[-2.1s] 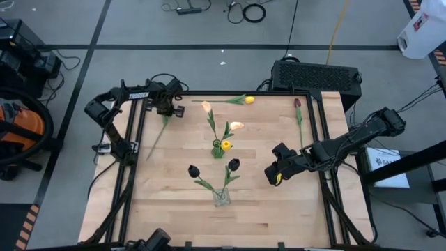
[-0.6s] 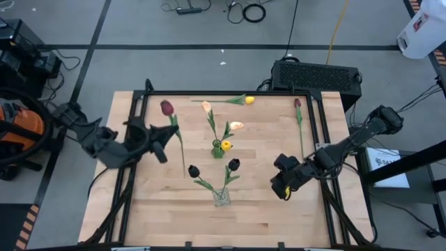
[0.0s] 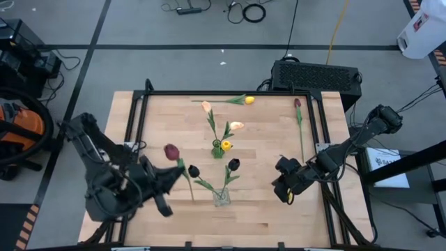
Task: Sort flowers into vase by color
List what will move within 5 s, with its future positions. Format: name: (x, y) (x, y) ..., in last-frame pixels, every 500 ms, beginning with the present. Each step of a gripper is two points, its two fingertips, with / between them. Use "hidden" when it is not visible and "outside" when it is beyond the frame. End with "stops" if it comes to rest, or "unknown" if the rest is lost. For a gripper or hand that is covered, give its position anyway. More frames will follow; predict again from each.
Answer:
dark red tulip: (180, 167) (197, 166) (210, 164) (219, 163) (219, 166) (219, 169) (219, 171) (220, 174) (223, 180) (221, 185) (219, 188)
robot's left gripper: (184, 166)/(184, 166) (206, 167)/(206, 168) (213, 159)/(213, 159) (222, 158)/(222, 158) (222, 164)/(222, 164) (223, 163)/(223, 163) (222, 167)/(222, 168) (222, 169)/(222, 169) (227, 180)/(228, 182) (222, 185)/(223, 187) (220, 187)/(223, 194)

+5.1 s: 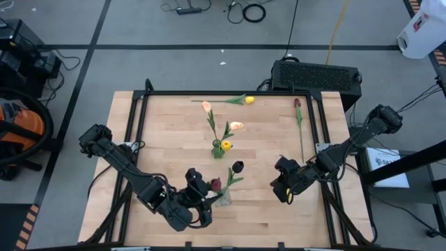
dark red tulip: (219, 189) (225, 181) (222, 179) stops
robot's left gripper: (220, 186)/(223, 194) (213, 176)/(215, 185) (216, 183)/(219, 192) (213, 177)/(215, 187) (179, 128)/(183, 135) (171, 125)/(175, 130) (178, 131)/(181, 136) (179, 124)/(182, 128) stops
robot's right gripper: (271, 185)/(271, 185) (271, 185)/(271, 185) (270, 183)/(270, 183) (270, 184)/(270, 184) (270, 183)/(270, 183) (267, 174)/(267, 174) (263, 142)/(263, 142) (266, 121)/(271, 120) (274, 107)/(283, 104) (291, 112)/(300, 111) (293, 114)/(300, 113)

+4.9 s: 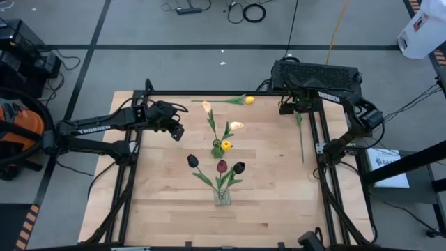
dark red tulip: (300, 123) (300, 123) (298, 125) (286, 121) (281, 124) (272, 148) (266, 182) (239, 185) (225, 182) (222, 187) (224, 193)
robot's left gripper: (179, 122)/(183, 125) (179, 122)/(183, 125) (179, 122)/(183, 125) (178, 121)/(182, 124) (180, 125)/(184, 129) (182, 129)/(185, 133) stops
robot's right gripper: (292, 114)/(300, 113) (296, 118)/(302, 118) (296, 122)/(297, 121) (284, 114)/(284, 114) (280, 120)/(280, 120) (271, 146)/(271, 146) (265, 182)/(265, 182) (237, 183)/(237, 183) (224, 177)/(224, 177) (222, 183)/(222, 183) (225, 195)/(225, 195)

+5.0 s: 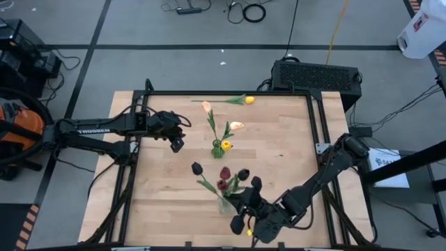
dark red tulip: (224, 193) (224, 195) (225, 198) (227, 203) (231, 206) (231, 207) (229, 208) (232, 208) (236, 209) (239, 208) (241, 205)
clear glass vase: (226, 206) (228, 210) (230, 213) stops
black tulip: (207, 183) (210, 188) (211, 192) stops
robot's right gripper: (225, 195)/(225, 195) (224, 193)/(224, 193) (226, 200)/(226, 200) (226, 204)/(228, 200) (230, 206)/(232, 202) (230, 211)/(231, 207) (227, 214)/(229, 206) (232, 221)/(235, 210) (247, 225)/(250, 215) (272, 217)/(276, 208) (281, 218)/(284, 210)

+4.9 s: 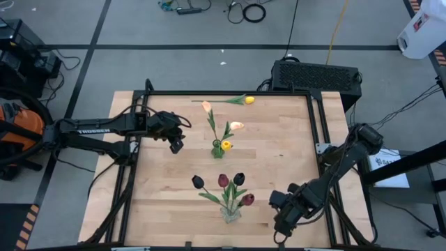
yellow tulip: (230, 100) (230, 100) (230, 100) (230, 100) (230, 100) (229, 101) (227, 101) (219, 99) (212, 104) (197, 90) (187, 77)
robot's left gripper: (182, 132)/(185, 136) (181, 126)/(184, 130) (184, 90)/(187, 94) (205, 87)/(206, 91) (219, 100)/(220, 104) (215, 103)/(216, 107) (214, 106)/(214, 106) (207, 101)/(207, 101) (200, 107)/(200, 107) (187, 96)/(187, 96) (174, 90)/(174, 90)
robot's right gripper: (282, 217)/(285, 210) (280, 190)/(284, 185) (274, 157)/(278, 155) (271, 152)/(276, 150) (270, 151)/(275, 150) (269, 151)/(274, 150) (269, 151)/(274, 150) (269, 150)/(274, 149) stops

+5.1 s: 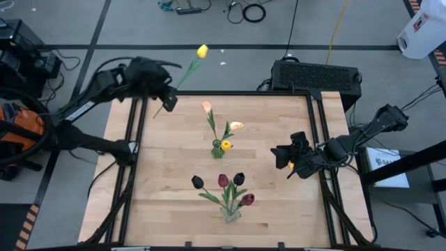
yellow tulip: (186, 75) (197, 93) (191, 96) (194, 102) (198, 109) (201, 115) (208, 117) (213, 120) (217, 125) stops
robot's left gripper: (176, 90)/(176, 90) (188, 108)/(188, 108) (191, 116)/(191, 116) (189, 122)/(189, 122) (194, 132)/(194, 132) (206, 129)/(206, 129) (213, 130)/(213, 130) (219, 135)/(219, 135) (215, 137)/(215, 137) stops

